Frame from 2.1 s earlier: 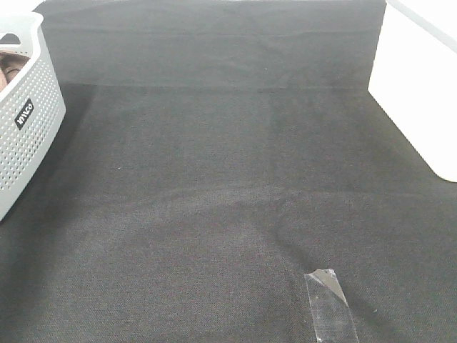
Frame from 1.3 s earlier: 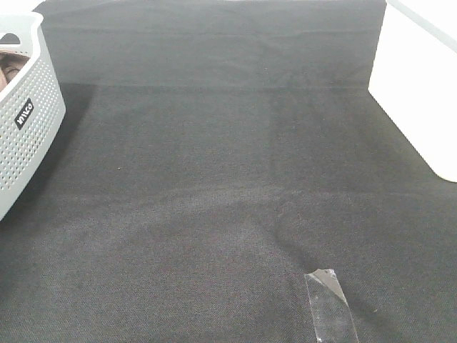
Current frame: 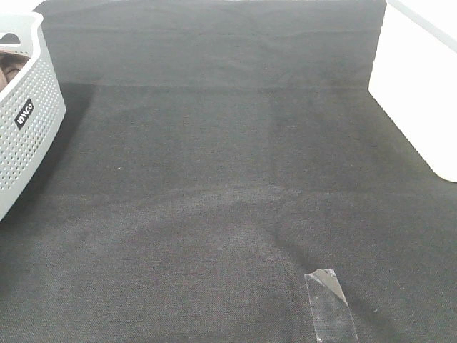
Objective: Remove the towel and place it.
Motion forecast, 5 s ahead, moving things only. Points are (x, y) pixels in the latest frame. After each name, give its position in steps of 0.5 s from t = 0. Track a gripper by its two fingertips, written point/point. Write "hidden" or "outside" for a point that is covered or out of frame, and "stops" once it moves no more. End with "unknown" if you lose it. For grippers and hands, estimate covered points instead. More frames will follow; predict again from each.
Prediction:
brown towel: (7, 73) (7, 73) (10, 54) (56, 38) (104, 41) (118, 46) (118, 45) (119, 45) (119, 45) (100, 40) (125, 49)
right gripper: outside outside outside outside outside (285, 82)/(316, 52) (213, 88)/(244, 65) (172, 90)/(194, 76) (187, 79)/(190, 75) (190, 71)/(193, 67) outside

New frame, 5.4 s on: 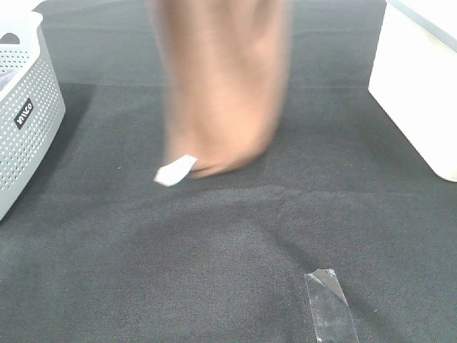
brown towel: (221, 77) (207, 68) (192, 60) (197, 55) (206, 52) (214, 49) (219, 51) (223, 53) (224, 54) (217, 59) (218, 84)

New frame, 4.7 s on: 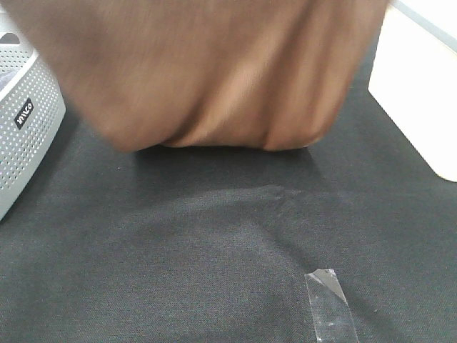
brown towel: (211, 64) (224, 101) (221, 193) (217, 240) (213, 243) stops
left gripper: outside outside outside outside outside outside outside outside outside (9, 309)/(91, 311) (37, 175)/(102, 179)
right gripper: outside (407, 67)/(411, 64) (423, 207)/(427, 204) (427, 323)/(432, 321) (410, 339)/(416, 339) outside outside outside outside (345, 266)/(423, 268) (352, 136)/(416, 152)

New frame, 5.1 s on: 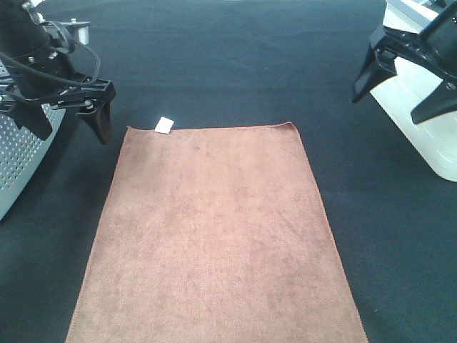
brown towel: (215, 244) (215, 244) (215, 244) (215, 244) (215, 244) (215, 244) (215, 242) (218, 222) (220, 214) (220, 215) (220, 221)
left gripper: (45, 139)/(105, 144) (73, 136)/(127, 139) (103, 144)/(151, 142) (115, 149)/(162, 144) (134, 148)/(176, 141) (149, 146)/(153, 144) (149, 131)/(153, 130) (152, 85)/(157, 82) (155, 60)/(161, 58) (157, 63)/(163, 60) (160, 83)/(166, 80)
right gripper: (353, 101)/(414, 121) (319, 112)/(371, 126) (278, 131)/(323, 138) (272, 126)/(312, 135) (245, 132)/(286, 136) (272, 138)/(276, 138) (274, 128)/(279, 128) (280, 69)/(285, 69) (286, 58)/(290, 58) (286, 61)/(290, 61) (284, 74)/(288, 74)

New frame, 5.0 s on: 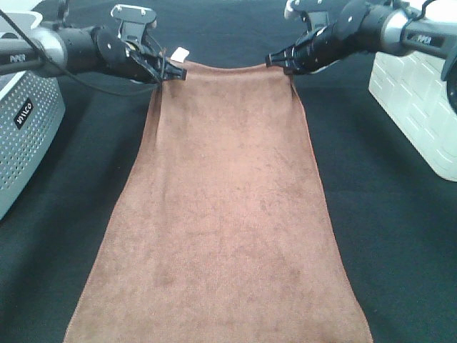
left gripper: (160, 83)/(166, 80) (161, 94)/(167, 91) (162, 94)/(171, 91) (146, 62)/(171, 62) (91, 8)/(148, 18) outside outside outside outside outside outside
right gripper: (284, 74)/(288, 74) (282, 83)/(287, 83) (277, 76)/(287, 80) (277, 55)/(301, 53) (301, 16)/(352, 15) outside outside outside outside outside outside

